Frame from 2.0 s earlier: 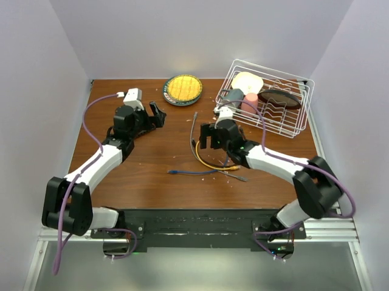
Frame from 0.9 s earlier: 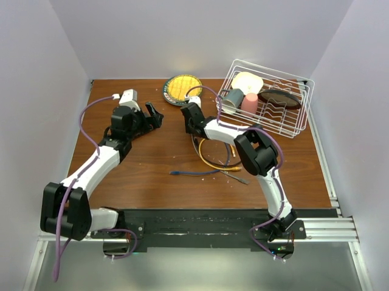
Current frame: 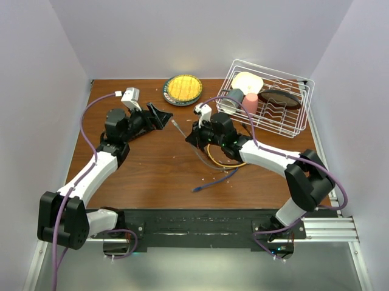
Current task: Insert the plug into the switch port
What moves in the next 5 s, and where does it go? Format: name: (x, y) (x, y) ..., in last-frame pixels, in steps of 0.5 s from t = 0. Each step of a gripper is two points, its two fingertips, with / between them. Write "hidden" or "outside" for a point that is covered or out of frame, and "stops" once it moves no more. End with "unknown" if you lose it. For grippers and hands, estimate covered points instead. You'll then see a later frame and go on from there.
gray ethernet cable: (208, 164) (208, 163) (209, 164) (209, 164) (208, 164) (207, 165) (206, 166) (205, 167) (211, 173) (214, 176) (219, 180)
robot's left gripper: (157, 112)/(171, 113) (166, 115)/(175, 116) (173, 117)/(177, 117) (177, 117)/(177, 117) (172, 117)/(172, 117) (172, 117)/(172, 117) (172, 117)/(172, 117) (168, 119)/(176, 117) (149, 116)/(164, 111) (136, 108)/(154, 102) (120, 119)/(138, 115)
robot's right gripper: (186, 139)/(186, 139) (185, 136)/(185, 136) (186, 138)/(186, 138) (184, 139)/(188, 136) (171, 132)/(178, 126) (172, 133)/(177, 130) (172, 131)/(177, 128) (175, 129)/(175, 129) (180, 139)/(180, 139) (182, 143)/(182, 143) (187, 152)/(187, 152)

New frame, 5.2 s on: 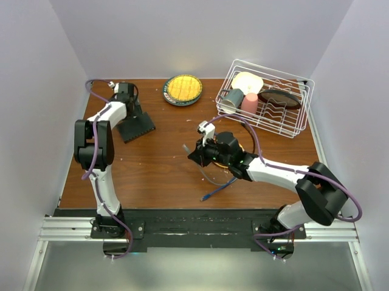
black network switch: (136, 127) (137, 132) (138, 134) (139, 142) (139, 148) (139, 148) (139, 148) (145, 150) (158, 154) stops
gray ethernet cable: (221, 182) (225, 185) (227, 186) stops
robot's left gripper: (116, 120)/(134, 115) (124, 123)/(141, 118) (137, 122)/(153, 118) (147, 128)/(162, 123) (130, 130)/(147, 124) (111, 141)/(128, 132) (113, 146)/(129, 137) (126, 142)/(140, 135) (141, 148)/(152, 143) (136, 148)/(149, 142) (138, 132)/(153, 128)
robot's right gripper: (189, 156)/(189, 156) (192, 161)/(192, 161) (193, 163)/(193, 163) (194, 164)/(194, 164) (193, 165)/(193, 164) (194, 165)/(195, 165) (196, 167)/(196, 167) (197, 168)/(197, 168) (197, 168)/(197, 168) (196, 169)/(196, 169) (193, 167)/(193, 167)

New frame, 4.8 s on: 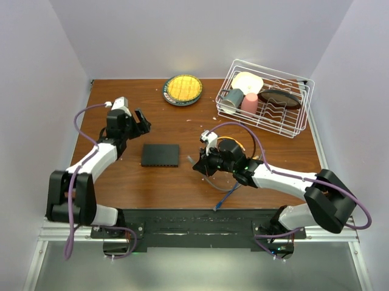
black network switch: (160, 155) (160, 155) (166, 160) (175, 168) (177, 170) (177, 170) (177, 170) (177, 170) (177, 170) (176, 166) (174, 162)
gray ethernet cable: (229, 188) (229, 188) (229, 190) (229, 191) (229, 191) (229, 191) (228, 191) (228, 192) (227, 194) (225, 194) (223, 195)
robot's left gripper: (134, 129)/(149, 124) (144, 136)/(158, 132) (150, 145)/(162, 142) (162, 158)/(174, 156) (154, 158)/(169, 155) (144, 149)/(162, 147) (144, 152)/(162, 150) (143, 150)/(161, 148) (143, 141)/(161, 139) (153, 149)/(169, 149) (158, 150)/(173, 150)
robot's right gripper: (193, 167)/(194, 167) (193, 168)/(193, 168) (192, 172)/(192, 172) (191, 174)/(191, 173) (191, 174)/(191, 174) (191, 174)/(191, 174) (191, 174)/(191, 174) (191, 176)/(191, 176) (187, 178)/(187, 178) (186, 185)/(186, 184) (179, 178)/(179, 178)

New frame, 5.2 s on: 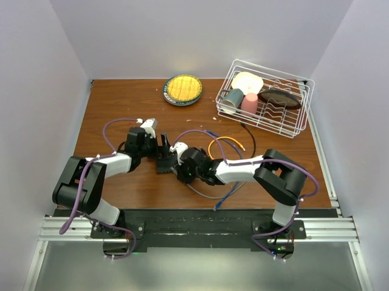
gray ethernet cable: (222, 195) (225, 196) (226, 197) (229, 200) (230, 202) (227, 201) (224, 201) stops
robot's left gripper: (158, 150)/(173, 150) (158, 155)/(172, 156) (159, 161)/(172, 161) (155, 154)/(170, 153) (157, 148)/(172, 147) (162, 150)/(176, 149) (163, 149)/(176, 149) (163, 149)/(176, 149) (163, 149)/(176, 149) (162, 149)/(176, 149) (159, 150)/(173, 149)
robot's right gripper: (179, 177)/(179, 177) (184, 176)/(184, 176) (187, 175)/(187, 175) (196, 178)/(196, 178) (193, 181)/(193, 181) (186, 183)/(186, 183) (184, 183)/(184, 183) stops

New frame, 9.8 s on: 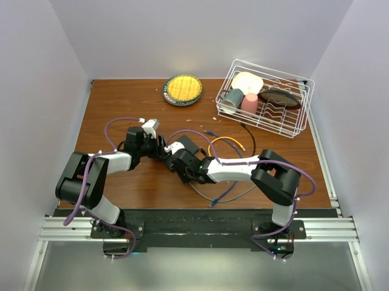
black network switch: (179, 153) (182, 152) (185, 152) (185, 152) (185, 150) (186, 149) (187, 149) (187, 149) (185, 149) (181, 148) (179, 147)
gray ethernet cable: (222, 200) (224, 199) (224, 199) (224, 199) (228, 198) (231, 196) (232, 195) (232, 195) (233, 194) (231, 191) (230, 189)
robot's left gripper: (164, 152)/(172, 153) (167, 150)/(175, 152) (171, 149)/(179, 151) (170, 149)/(178, 151) (170, 152)/(178, 153) (172, 151)/(180, 152) (173, 150)/(182, 152) (173, 150)/(182, 151) (168, 152)/(177, 152) (163, 150)/(174, 149) (159, 152)/(174, 152)
robot's right gripper: (183, 175)/(183, 175) (183, 174)/(183, 174) (183, 174)/(183, 174) (183, 173)/(183, 173) (189, 170)/(190, 170) (190, 169)/(190, 168) (190, 168)/(190, 168) (190, 169)/(190, 169) (190, 170)/(190, 170) (180, 173)/(186, 167) (175, 175)/(188, 164)

